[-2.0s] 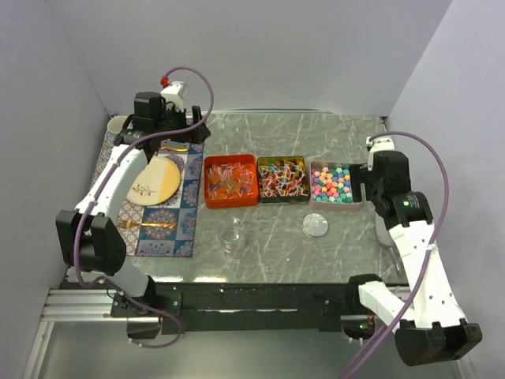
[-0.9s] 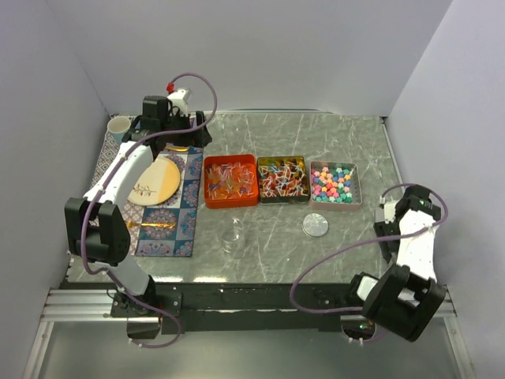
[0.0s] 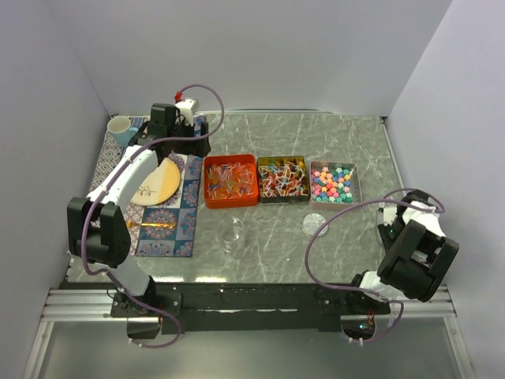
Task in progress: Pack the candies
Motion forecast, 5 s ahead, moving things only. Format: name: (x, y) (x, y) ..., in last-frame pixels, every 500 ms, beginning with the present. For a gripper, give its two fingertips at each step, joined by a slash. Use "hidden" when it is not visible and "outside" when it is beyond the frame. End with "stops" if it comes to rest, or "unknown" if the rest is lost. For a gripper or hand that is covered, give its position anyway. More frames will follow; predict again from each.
metal scoop: (389, 239) hidden (325, 137) (339, 143) (364, 164) (360, 182) (355, 192) (348, 194) (340, 188) (339, 185) (339, 182)
robot's left gripper: (186, 145)/(210, 149) (183, 139)/(207, 144) (177, 148)/(185, 148) (194, 145)/(194, 145) (209, 142)/(209, 142) (209, 140)/(209, 140) (209, 139)/(209, 139) (208, 142)/(208, 142) (207, 151)/(207, 151) stops
robot's right gripper: (389, 262)/(395, 261) (406, 237)/(412, 235) (349, 142)/(353, 137) (343, 145)/(344, 139) (362, 165)/(364, 160) (366, 183)/(368, 178) (366, 191)/(367, 186) (363, 202)/(364, 198) (356, 190)/(357, 187) stops

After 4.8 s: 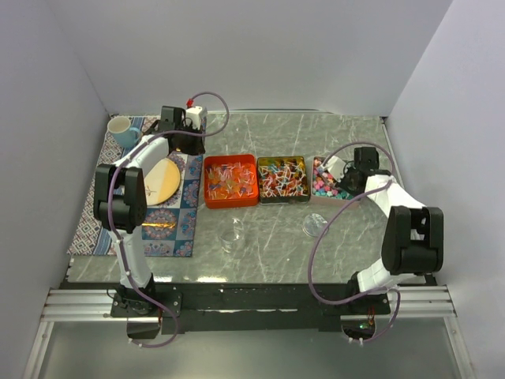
metal scoop: (339, 182) (339, 182) (339, 182) (338, 182) (337, 182) (334, 177) (331, 166) (329, 155) (303, 163) (276, 196) (264, 215)
portion of colorful star candies: (330, 177) (330, 176) (332, 177) (331, 177) (330, 176) (327, 172) (324, 162) (320, 152) (295, 163) (272, 198) (261, 218)
robot's left gripper: (204, 152)/(205, 152) (204, 151)/(204, 151) (203, 143)/(205, 143) (203, 143)/(205, 143) (203, 145)/(205, 145) (203, 144)/(205, 145) (203, 147)/(205, 148) (203, 147)/(205, 147) (186, 147)/(208, 149) (152, 155)/(178, 155) (140, 163)/(167, 162)
robot's right gripper: (353, 191)/(355, 188) (354, 187)/(354, 187) (350, 185)/(357, 178) (348, 199)/(354, 193) (348, 196)/(354, 191) (348, 197)/(351, 195) (353, 197)/(356, 195) (351, 180)/(354, 178) (313, 171)/(314, 166) (298, 202)/(298, 197) (289, 211)/(288, 206)

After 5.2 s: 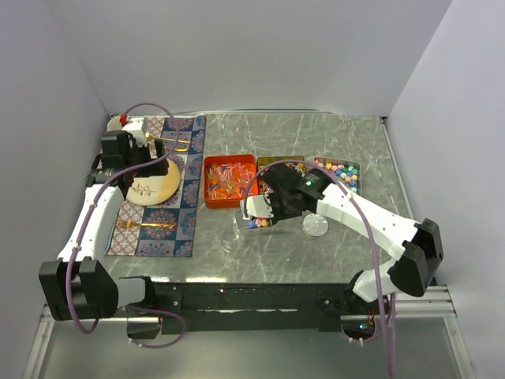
metal scoop: (261, 218) (258, 215) (254, 218) (250, 219) (253, 214) (269, 194) (285, 173) (293, 163) (293, 167) stops
portion of colorful star candies: (257, 221) (248, 221) (237, 228) (232, 239) stops
robot's left gripper: (140, 165)/(167, 164) (142, 170)/(169, 168) (143, 169)/(169, 166) (142, 168)/(168, 165) (142, 167)/(168, 163) (150, 166)/(175, 165) (151, 167)/(176, 166) (150, 170)/(174, 168) (148, 170)/(173, 167) (147, 171)/(172, 168) (146, 174)/(171, 170)
robot's right gripper: (286, 211)/(285, 207) (282, 205)/(280, 201) (284, 200)/(282, 195) (282, 196)/(280, 191) (281, 194)/(279, 190) (325, 160)/(325, 155) (329, 165)/(328, 161) (323, 154)/(322, 150) (321, 157)/(319, 153) (319, 152)/(317, 148) (325, 150)/(323, 146)

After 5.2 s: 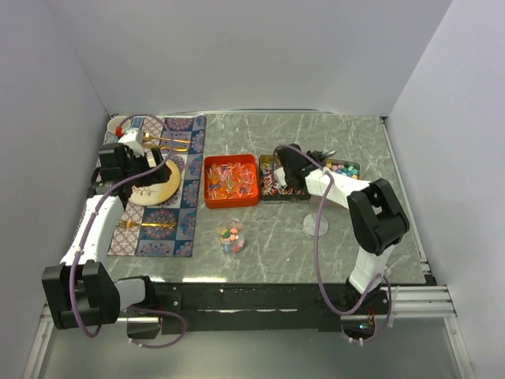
metal scoop: (295, 169) (276, 167) (282, 170) (287, 169) (284, 174) (282, 179) (279, 182) (283, 184) (289, 183) (289, 182) (284, 181)
robot's left gripper: (145, 175)/(170, 171) (144, 175)/(169, 171) (143, 175)/(168, 170) (142, 176)/(167, 171) (141, 179)/(165, 173) (137, 180)/(162, 174) (136, 178)/(161, 172) (135, 178)/(160, 172) (135, 177)/(160, 172) (134, 173)/(159, 168) (132, 167)/(157, 164)
robot's right gripper: (324, 157)/(322, 153) (299, 151)/(296, 148) (307, 158)/(305, 155) (313, 158)/(311, 154) (304, 165)/(301, 162) (296, 168)/(293, 166) (297, 179)/(294, 176) (298, 183)/(296, 179) (304, 181)/(303, 178) (308, 182)/(308, 179) (305, 191)/(306, 187)

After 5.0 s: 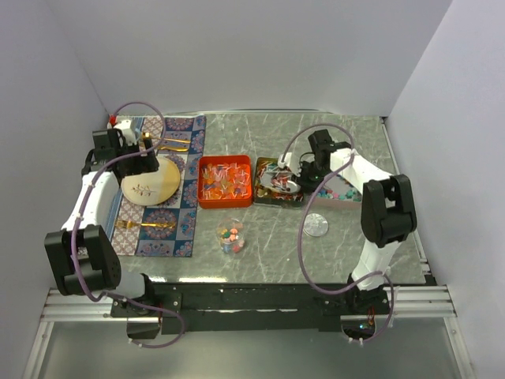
metal scoop: (285, 182) (268, 169) (253, 205) (251, 216) (250, 216) (247, 219) (240, 202) (243, 171) (247, 154) (243, 158) (237, 164)
robot's left gripper: (132, 167)/(157, 164) (132, 165)/(157, 161) (129, 158)/(155, 152) (130, 163)/(156, 157) (132, 165)/(157, 159) (133, 165)/(158, 159) (134, 164)/(159, 158) (155, 165)/(162, 163) (181, 180)/(181, 180) (192, 182)/(193, 182) (195, 189)/(195, 189)
robot's right gripper: (305, 191)/(306, 187) (294, 169)/(294, 165) (280, 199)/(279, 194) (279, 202)/(276, 198) (279, 196)/(276, 192) (278, 192)/(275, 188) (278, 184)/(275, 180) (277, 132)/(276, 128) (269, 133)/(267, 130) (266, 139)/(263, 136) (259, 141)/(256, 138)

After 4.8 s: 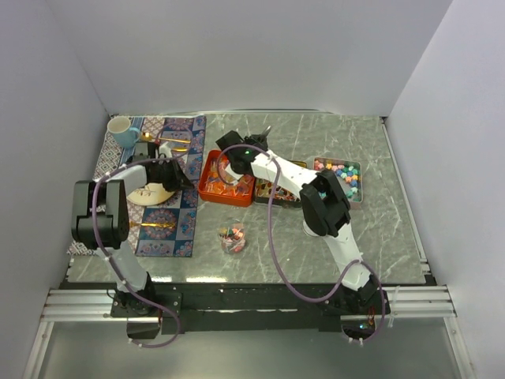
metal scoop: (240, 162) (233, 166) (229, 172) (227, 180) (228, 186) (228, 191) (228, 194) (232, 186) (235, 179) (243, 158) (252, 157)
gold tin of lollipops: (280, 182) (281, 182) (283, 183) (286, 183) (290, 183) stops
orange tin of lollipops: (227, 178) (227, 178) (230, 180) (231, 183) (233, 187) (233, 189) (232, 189) (236, 184) stops
robot's left gripper: (193, 186)/(194, 186) (196, 188)/(196, 188) (208, 190)/(208, 190) (206, 191)/(206, 191) (203, 187)/(203, 187) (203, 185)/(203, 184) (201, 183)/(201, 183) (189, 169)/(189, 169) (187, 165)/(187, 165) (195, 165)/(195, 165) (178, 151)/(179, 151)
robot's right gripper: (264, 139)/(260, 137) (256, 143)/(253, 141) (243, 152)/(240, 150) (244, 164)/(240, 162) (245, 168)/(241, 165) (247, 177)/(244, 175) (249, 186)/(247, 183) (255, 183)/(253, 179) (258, 178)/(257, 174) (267, 160)/(267, 155) (282, 163)/(281, 159)

